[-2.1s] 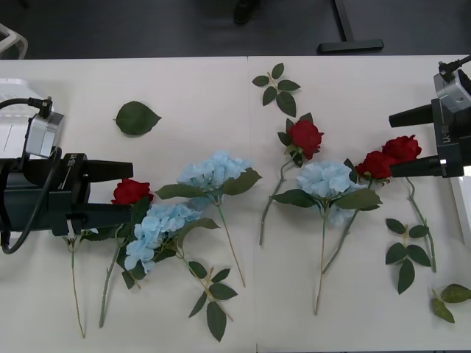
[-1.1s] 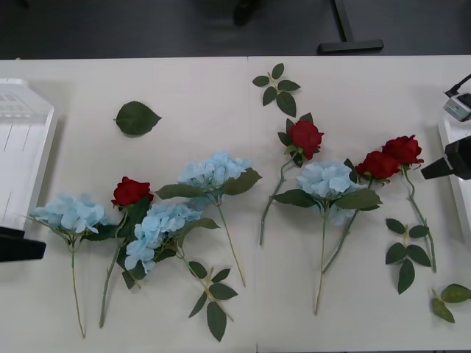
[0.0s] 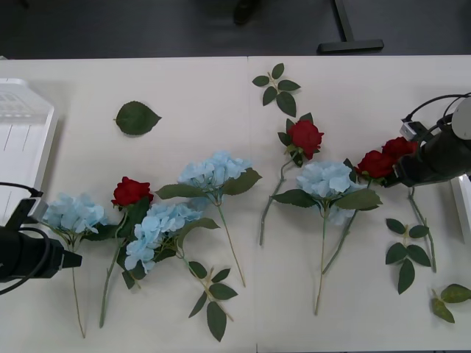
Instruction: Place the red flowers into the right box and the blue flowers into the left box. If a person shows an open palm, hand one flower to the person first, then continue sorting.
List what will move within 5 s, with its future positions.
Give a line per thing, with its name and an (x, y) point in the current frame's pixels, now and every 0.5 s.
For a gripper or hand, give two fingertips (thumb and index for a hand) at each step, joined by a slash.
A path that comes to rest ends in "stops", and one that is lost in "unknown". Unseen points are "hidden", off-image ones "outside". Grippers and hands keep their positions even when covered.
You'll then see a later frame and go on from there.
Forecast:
blue hydrangea: (74, 239) (74, 239) (74, 241) hidden hidden hidden hidden (1, 151) stops
red rose: (409, 180) (408, 182) (403, 182) hidden hidden hidden hidden (470, 137) hidden hidden hidden
green leaf sprig: (407, 252) (407, 252) (407, 252) (400, 250) (393, 248) (389, 246) stops
left gripper: (57, 258)/(81, 260) (64, 258)/(90, 261) (68, 261)/(88, 265) outside outside outside outside outside outside (99, 241)/(120, 242) (109, 234)/(130, 235)
right gripper: (408, 171)/(383, 185) (407, 173)/(382, 185) (406, 177)/(396, 183) outside outside outside outside outside outside (389, 167)/(367, 179) (372, 168)/(352, 178)

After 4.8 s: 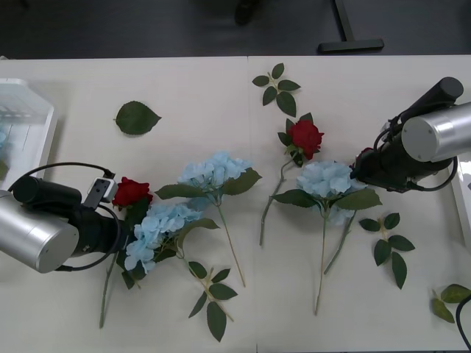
red rose: (363, 191) (362, 193) (365, 197) (418, 151) hidden hidden hidden hidden hidden hidden hidden
red rose: (125, 228) (124, 229) (123, 218) (99, 139) (137, 91) (215, 66) (278, 49) (288, 47) stops
left gripper: (109, 235)/(131, 236) (110, 233)/(130, 234) (119, 228)/(122, 229) (101, 160)/(104, 163) (142, 117)/(146, 120) (223, 90)/(227, 94) (288, 75)/(292, 79) (296, 72)/(300, 76) stops
right gripper: (372, 166)/(351, 176) (372, 171)/(352, 179) (367, 179)/(363, 182) (415, 138)/(411, 141) outside outside outside outside (407, 117)/(395, 143) (411, 143)/(399, 167) (386, 182)/(371, 199)
human hand: outside outside outside outside outside outside outside (234, 38)/(266, 65) (227, 59)/(252, 85) (208, 70)/(238, 97) (204, 73)/(235, 100)

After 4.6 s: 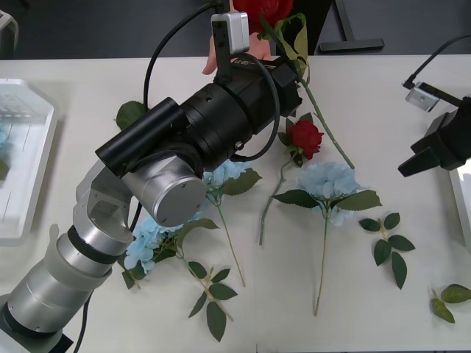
blue hydrangea: (327, 210) (327, 210) (327, 210) (327, 210) (328, 210) (339, 195) (366, 162) (387, 31) hidden hidden hidden
right gripper: (412, 149)/(400, 171) (380, 190)/(364, 205) (348, 231)/(328, 240) (326, 234)/(299, 239) (327, 224)/(297, 228) (338, 210)/(332, 211) (366, 178)/(361, 179) (384, 57)/(380, 58) outside outside outside
human hand: (204, 73)/(235, 99) (204, 73)/(235, 100) (203, 74)/(234, 101) (202, 73)/(233, 100) (200, 72)/(231, 99) (199, 71)/(230, 98) (199, 71)/(229, 97) (223, 57)/(250, 83) (283, 18)/(310, 29) outside outside

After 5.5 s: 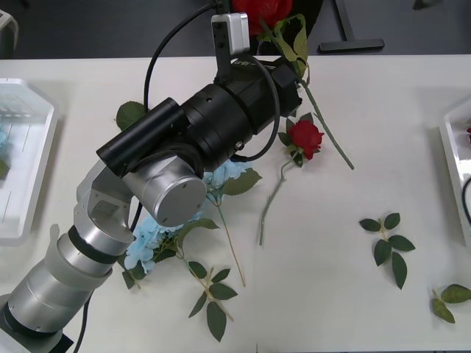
red rose: (288, 47) (288, 47) (288, 47) (288, 47) (288, 49) (289, 51) (343, 58) (397, 65) hidden hidden hidden
left gripper: (296, 72)/(300, 76) (296, 72)/(300, 76) (296, 72)/(300, 76) (296, 72)/(300, 76) (296, 72)/(300, 76) (290, 79)/(301, 71) (293, 83)/(310, 76) (297, 88)/(319, 82) (225, 173)/(242, 172) (182, 227)/(196, 228) (179, 235)/(197, 235)
right gripper: outside outside (362, 133)/(369, 163) (350, 135)/(353, 166) (327, 146)/(328, 153) (327, 146)/(328, 152) (375, 140)/(376, 146) (423, 135)/(424, 139) outside outside outside

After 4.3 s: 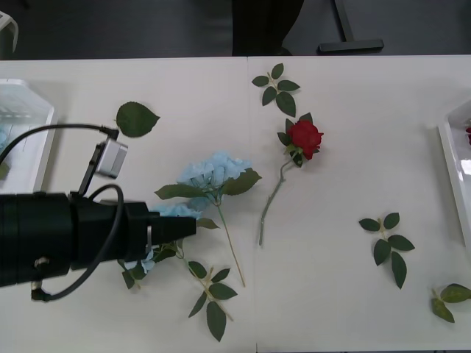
red rose: (293, 162) (293, 162) (293, 162) (293, 162) (293, 162) (293, 162) (293, 162) (293, 162) (294, 164) (302, 168) (370, 137)
blue hydrangea: (173, 244) (173, 244) (173, 244) (173, 244) (175, 239) (179, 235) stops
left gripper: (183, 224)/(196, 226) (180, 232)/(197, 232) (178, 240)/(198, 239) (175, 248)/(199, 245) (177, 248)/(193, 243) (179, 247)/(186, 244) (177, 245)/(185, 243) (170, 243)/(186, 242) (172, 247)/(193, 244) (185, 257)/(208, 250) (188, 256)/(200, 252)
right gripper: outside outside outside (470, 174)/(461, 177) (392, 151)/(371, 161) (327, 147)/(308, 160) (305, 148)/(284, 159) (306, 152)/(282, 162) (304, 156)/(285, 164) (298, 162)/(294, 164) (368, 132)/(364, 135)

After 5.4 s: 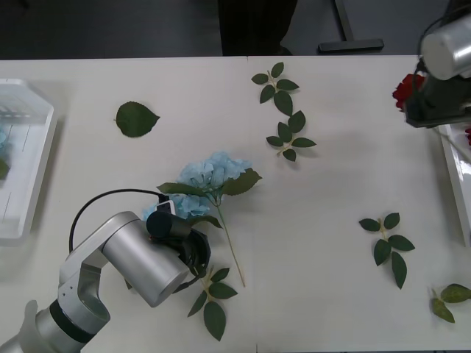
red rose: (425, 112) (447, 102) (465, 85) hidden hidden hidden hidden hidden hidden (259, 2) (230, 3)
blue hydrangea: (181, 234) (172, 224) (164, 214) stops
green leaf sprig: (213, 299) (204, 299) (196, 299) stops
left gripper: (190, 254)/(194, 253) (176, 246)/(181, 245) (163, 237)/(167, 236) stops
right gripper: (424, 108)/(419, 111) outside outside outside outside outside outside outside outside outside (356, 0)/(349, 15)
human hand: outside outside (217, 71)/(238, 100) (209, 66)/(229, 93) (202, 59)/(223, 85) outside outside outside outside outside outside

